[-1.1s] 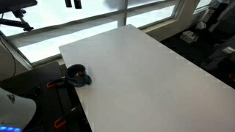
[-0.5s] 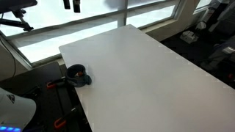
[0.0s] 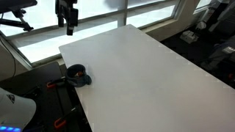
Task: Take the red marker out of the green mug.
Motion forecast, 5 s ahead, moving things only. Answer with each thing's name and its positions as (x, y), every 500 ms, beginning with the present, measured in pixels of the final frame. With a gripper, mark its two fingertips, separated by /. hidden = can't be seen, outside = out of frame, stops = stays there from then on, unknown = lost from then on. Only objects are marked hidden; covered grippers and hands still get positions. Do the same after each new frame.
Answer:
gripper: (70, 35)/(61, 27) (82, 55)/(73, 47) (85, 57)/(76, 49) (84, 61)/(75, 53) (82, 64)/(74, 56) (79, 69)/(72, 60) (79, 72)/(72, 63) (80, 73)/(73, 64) (78, 76)/(72, 66) (77, 77)/(71, 68) (75, 77)/(72, 72)

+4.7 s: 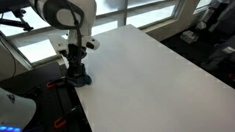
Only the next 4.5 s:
red marker: hidden hidden (78, 76) (78, 74) (79, 74) (78, 73) (88, 65) (99, 57) (109, 55) (117, 66)
gripper: (75, 77)/(71, 70) (75, 77)/(72, 71) (81, 77)/(75, 69) (82, 74)/(79, 71) (82, 72)/(81, 70) (81, 70)/(80, 68) (77, 59)/(75, 57) (89, 43)/(87, 41) (114, 49)/(112, 46) (120, 63)/(118, 61)

